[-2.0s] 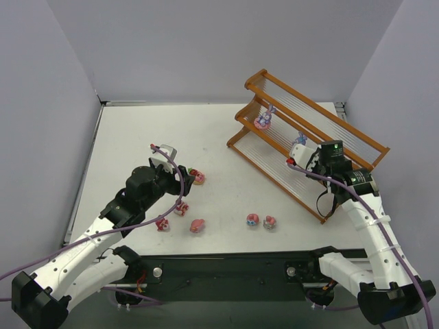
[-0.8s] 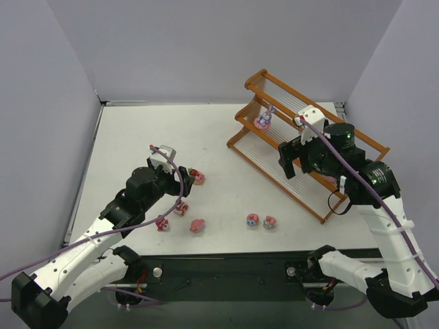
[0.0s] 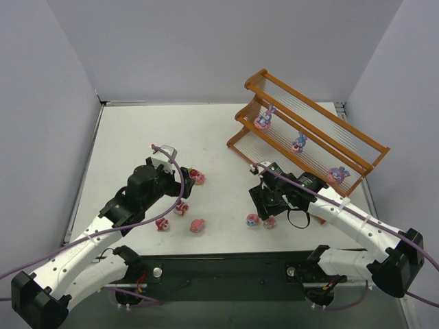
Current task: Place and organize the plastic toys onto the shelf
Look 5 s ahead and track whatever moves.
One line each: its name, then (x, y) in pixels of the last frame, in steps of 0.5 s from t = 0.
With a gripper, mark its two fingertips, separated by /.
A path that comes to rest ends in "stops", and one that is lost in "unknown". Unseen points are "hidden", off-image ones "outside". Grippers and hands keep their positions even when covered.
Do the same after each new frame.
pink and white toy figure: (270, 222) (270, 222) (270, 222) (270, 222) (268, 203) (286, 166) (316, 138) (308, 120) (313, 115) (324, 121) (323, 120)
robot's left gripper: (172, 173)/(194, 180) (173, 173)/(195, 180) (173, 173)/(195, 180) (173, 173)/(195, 180) (173, 173)/(195, 179) (173, 173)/(195, 179) (174, 173)/(196, 181) (177, 172)/(198, 180) (182, 167)/(203, 176) (187, 169)/(207, 178) (188, 170)/(208, 179)
robot's right gripper: (261, 216)/(271, 211) (263, 218)/(269, 215) (262, 220)/(269, 216) (265, 221)/(269, 219) (268, 211)/(271, 210) (286, 160)/(289, 160) (324, 136)/(328, 137) (309, 114)/(312, 115) (316, 110)/(319, 110) (325, 115)/(328, 114) (323, 115)/(327, 114)

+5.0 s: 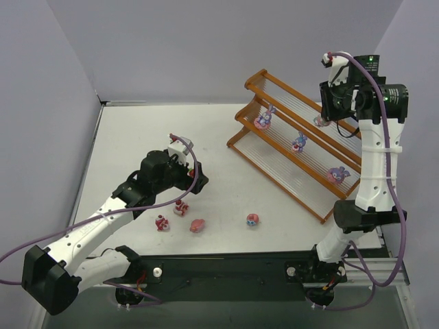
pink and white toy figure: (323, 120) (320, 116) (317, 116) (316, 115) (315, 114) (315, 114) (312, 116) (303, 121) (290, 137) (287, 140) (287, 141)
robot's left gripper: (188, 170)/(208, 179) (189, 171)/(208, 180) (189, 171)/(208, 180) (188, 170)/(208, 179) (188, 171)/(208, 180) (188, 171)/(208, 180) (203, 148)/(222, 159) (260, 110)/(276, 133) (282, 131)/(291, 159) (281, 130)/(293, 155) (279, 127)/(292, 150)
robot's right gripper: (323, 115)/(327, 114) (317, 111)/(320, 110) (317, 111)/(320, 110) (315, 109)/(319, 108) (313, 109)/(317, 109) (314, 110)/(318, 109) (311, 110)/(314, 110) (308, 115)/(311, 115) (289, 132)/(292, 132) (287, 135)/(290, 135) (287, 135)/(290, 135)

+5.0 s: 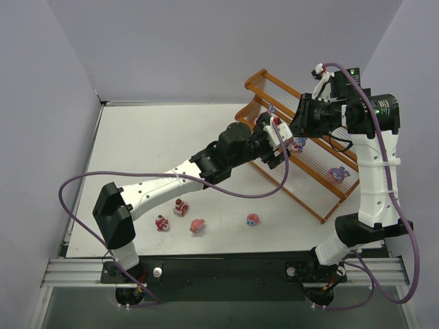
pink and white toy figure: (287, 141) (286, 140) (285, 140) hidden (292, 130) (295, 128) (311, 117) (316, 112) (317, 113) stops
robot's left gripper: (279, 127)/(292, 151) (282, 130)/(291, 146) (285, 130)/(294, 144) (290, 124)/(300, 135) (291, 125)/(301, 135) (283, 120)/(301, 136) (224, 119)/(244, 132) (214, 141)/(234, 152) (216, 143)/(236, 154) (217, 146)/(236, 156) (217, 147)/(236, 157)
robot's right gripper: (287, 135)/(290, 135) (286, 136)/(289, 136) (282, 131)/(295, 133) (285, 126)/(298, 126) (284, 120)/(291, 119) (289, 119)/(292, 119) (306, 105)/(309, 104) (310, 100)/(313, 99) (312, 100)/(315, 99) (315, 102)/(318, 100) (314, 102)/(317, 101)

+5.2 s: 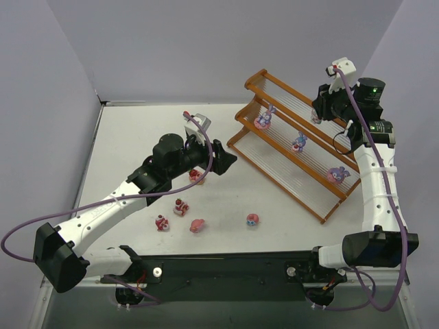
pink and blue toy figure: (252, 219) (252, 219) (252, 219) (252, 219) (252, 219) (252, 219) (253, 218) (253, 210) (260, 158) (273, 107) (280, 93)
robot's left gripper: (217, 147)/(236, 157) (216, 146)/(235, 156) (214, 145)/(233, 155) (198, 145)/(219, 154) (193, 150)/(214, 157) (191, 149)/(212, 156) (189, 149)/(211, 157) (188, 149)/(209, 156) (186, 151)/(208, 158) (191, 143)/(213, 151) (192, 141)/(214, 150)
robot's right gripper: (313, 103)/(317, 101) (309, 104)/(320, 100) (309, 94)/(330, 87) (254, 171)/(266, 157) (242, 217)/(249, 209) (245, 220)/(251, 214) (249, 218)/(251, 216) (250, 207)/(252, 205) (254, 142)/(256, 140) (271, 101)/(273, 99) (281, 89)/(283, 88)

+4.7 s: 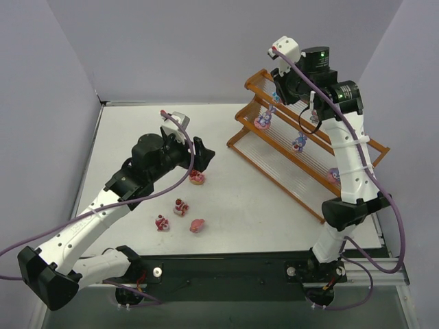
pink and blue toy figure: (280, 94) (280, 93) (281, 92) (281, 91) (281, 90) (281, 90) (289, 94) (298, 97) (301, 98) (302, 97) hidden
robot's right gripper: (277, 91)/(280, 89) (278, 92)/(281, 90) (277, 88)/(279, 86) (278, 86)/(280, 84) (277, 86)/(279, 84) (277, 86)/(279, 84) (275, 84)/(280, 80) (273, 84)/(280, 79) (285, 85)/(302, 78) (289, 95)/(303, 87) (290, 98)/(302, 90)

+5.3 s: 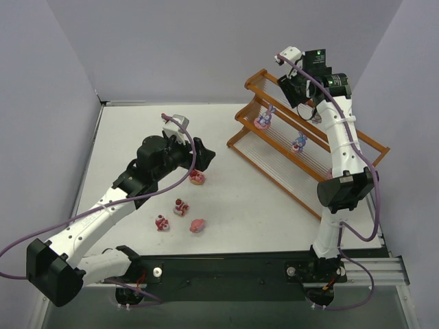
pink and blue toy figure: hidden hidden (265, 91) hidden hidden hidden hidden hidden hidden hidden (228, 127)
robot's left gripper: (194, 146)/(215, 153) (194, 146)/(214, 153) (197, 134)/(217, 137) (215, 121)/(223, 114) (220, 124)/(223, 115) (218, 128)/(222, 122) (215, 138)/(221, 130) (214, 136)/(221, 127) (217, 132)/(221, 124) (219, 131)/(222, 126) (218, 127)/(221, 123)
robot's right gripper: (290, 99)/(299, 92) (288, 96)/(297, 89) (272, 93)/(281, 84) (238, 126)/(243, 113) (224, 139)/(227, 126) (223, 140)/(225, 127) (225, 136)/(228, 122) (224, 137)/(227, 124) (224, 138)/(227, 125) (225, 138)/(228, 125) (228, 151)/(241, 118)

